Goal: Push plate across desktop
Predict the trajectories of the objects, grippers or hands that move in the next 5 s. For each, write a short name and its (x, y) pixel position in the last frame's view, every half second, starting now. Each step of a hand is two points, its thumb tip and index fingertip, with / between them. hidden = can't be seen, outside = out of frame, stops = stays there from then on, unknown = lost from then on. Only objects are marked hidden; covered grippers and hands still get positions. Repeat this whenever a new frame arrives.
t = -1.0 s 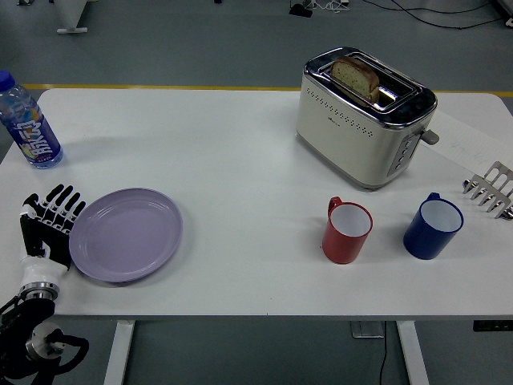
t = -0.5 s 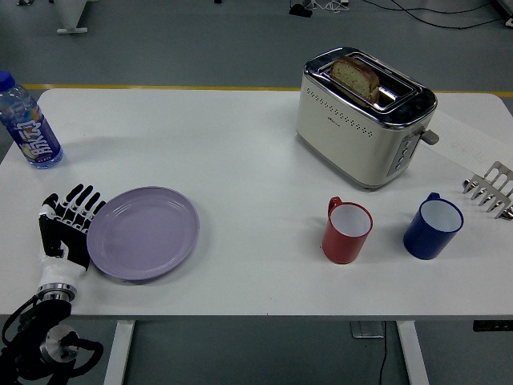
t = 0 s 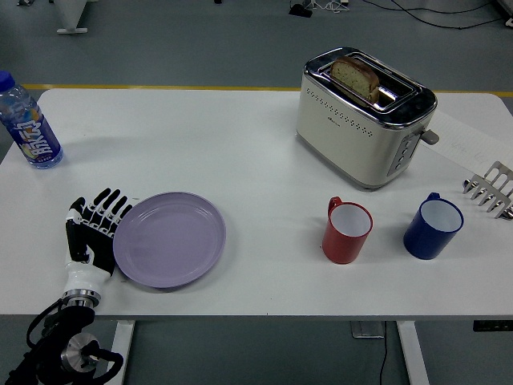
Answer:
purple plate: (169, 240) (195, 252) (217, 257) (239, 260) (252, 262) stops
black and white robot hand: (82, 200)/(108, 190) (111, 202)/(138, 194) (132, 201)/(159, 193) (153, 201)/(180, 195) (168, 201)/(196, 196) (155, 191)/(183, 188) (86, 171)/(119, 166) (6, 153)/(34, 151) (0, 158)/(9, 158) (1, 159)/(24, 161) (9, 161)/(38, 162)

